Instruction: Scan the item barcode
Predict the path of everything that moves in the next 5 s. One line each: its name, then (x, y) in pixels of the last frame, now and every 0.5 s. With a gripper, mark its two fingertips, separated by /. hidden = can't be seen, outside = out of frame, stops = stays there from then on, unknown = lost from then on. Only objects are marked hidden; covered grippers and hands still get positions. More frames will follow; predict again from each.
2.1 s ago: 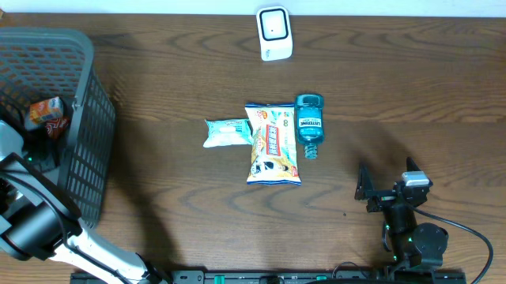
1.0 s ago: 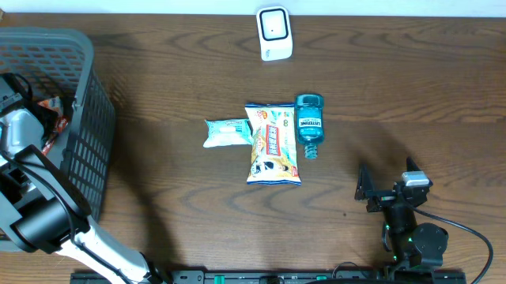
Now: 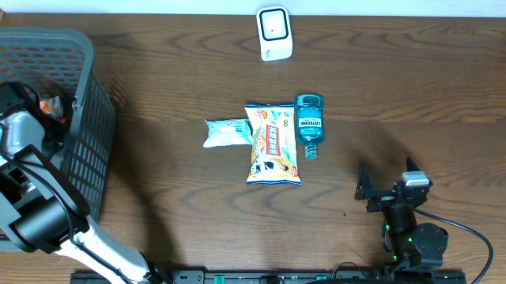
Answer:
red candy bar: (46, 145) (45, 143) (46, 146) (50, 157) (53, 172) (55, 174) (55, 174) (53, 178) (52, 177) (52, 174) (52, 166)
robot's left gripper: (48, 143)/(49, 142) (17, 113)/(18, 112) (38, 133)/(39, 132) (46, 148)/(47, 147) (50, 163)/(56, 155) (11, 157)/(47, 133) (32, 171)/(66, 155) (45, 176)/(82, 159) (39, 179)/(75, 162) (60, 164)/(61, 163) (50, 156)/(51, 155)

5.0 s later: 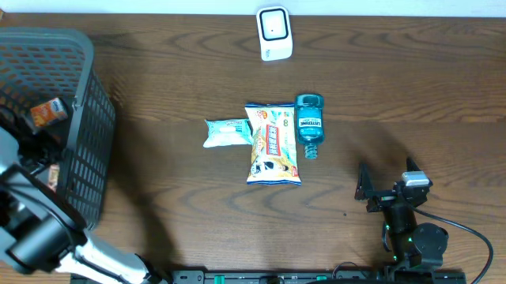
red candy bar: (52, 166) (28, 129) (83, 73) (182, 103) (212, 144) (223, 151) stops
robot's left gripper: (50, 156)/(51, 155) outside (94, 63)/(95, 63) (193, 100)/(194, 100) (218, 140)/(220, 140) (226, 144)/(239, 146) (222, 141)/(251, 144) (215, 136)/(247, 140) (199, 102)/(238, 112) (136, 71)/(187, 75) (22, 82)/(75, 59)

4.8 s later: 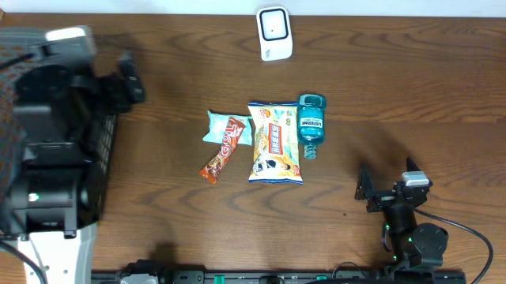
small orange packet: hidden (48, 112) (55, 110) hidden hidden (62, 108) stops
robot's left gripper: (64, 63)/(121, 52) (7, 112)/(49, 79) (31, 121)/(65, 90) (49, 130)/(81, 102) (51, 129)/(82, 101) (32, 136)/(53, 101) (27, 132)/(50, 99) (34, 127)/(66, 106) (32, 122)/(68, 107) (43, 118)/(67, 108) (51, 120)/(66, 114)

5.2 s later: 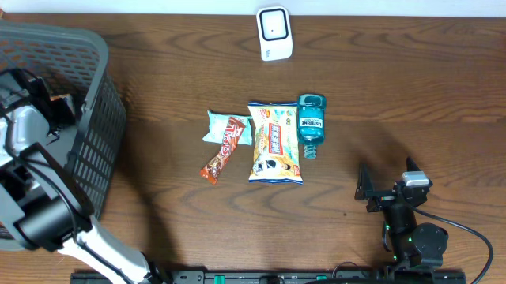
small orange packet: (58, 107) (58, 107) (58, 107) (58, 107) (58, 107) hidden hidden hidden hidden (198, 125) (225, 140)
robot's left gripper: (48, 120)/(64, 114) outside/(18, 85) (43, 60)/(62, 52) outside/(21, 44) (4, 97)/(45, 78) (29, 101)/(67, 91) (44, 103)/(67, 97) (53, 105)/(59, 104) outside/(4, 47) (169, 87)/(176, 86) (245, 134)/(251, 135)

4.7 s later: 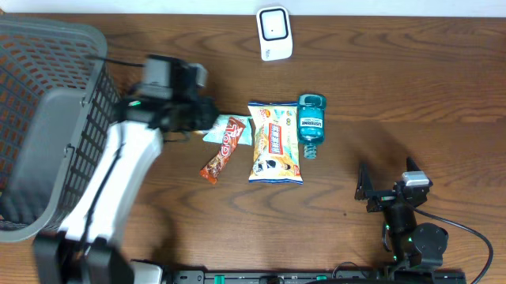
small orange packet: (198, 125) (248, 153) (251, 158) stops
yellow and white snack bag: (275, 142) (281, 144) (287, 143) (291, 143) stops
robot's left gripper: (214, 113)/(221, 112) (252, 148)/(258, 149) (252, 145)/(264, 147) (241, 139)/(272, 145) (199, 28)/(250, 47) (76, 86)/(157, 106) (1, 135)/(96, 134) outside/(79, 159) (27, 169)/(99, 158) (14, 170)/(85, 162) (34, 183)/(104, 188)
robot's right gripper: (363, 162)/(405, 158) (363, 162)/(405, 159) (363, 162)/(405, 159) (363, 162)/(405, 158) (363, 162)/(405, 158) (363, 162)/(405, 159) (363, 162)/(405, 159) (363, 161)/(406, 158) (362, 142)/(405, 129) (321, 87)/(358, 83) (299, 112)/(333, 110)

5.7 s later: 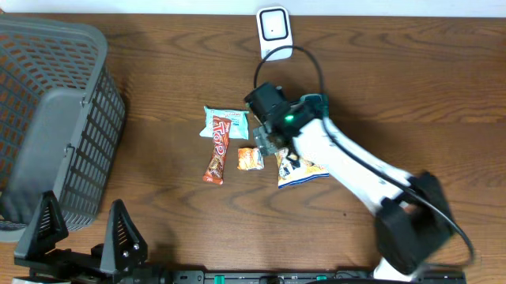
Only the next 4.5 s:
yellow and white snack bag: (292, 144) (287, 139) (277, 129) (278, 135) (280, 141) (283, 144) (284, 145) stops
robot's left gripper: (49, 192)/(115, 201) (51, 191)/(117, 200) (53, 189)/(118, 197) (59, 186)/(123, 193) (79, 172)/(136, 176) (79, 172)/(136, 176) (81, 171)/(137, 175) (81, 177)/(131, 166) (96, 188)/(142, 175) (111, 216)/(154, 204)
robot's right gripper: (268, 140)/(301, 127) (289, 138)/(290, 138) (269, 131)/(270, 131) (267, 135)/(267, 135) (271, 141)/(271, 141) (275, 141)/(275, 141) (275, 143)/(275, 143) stops

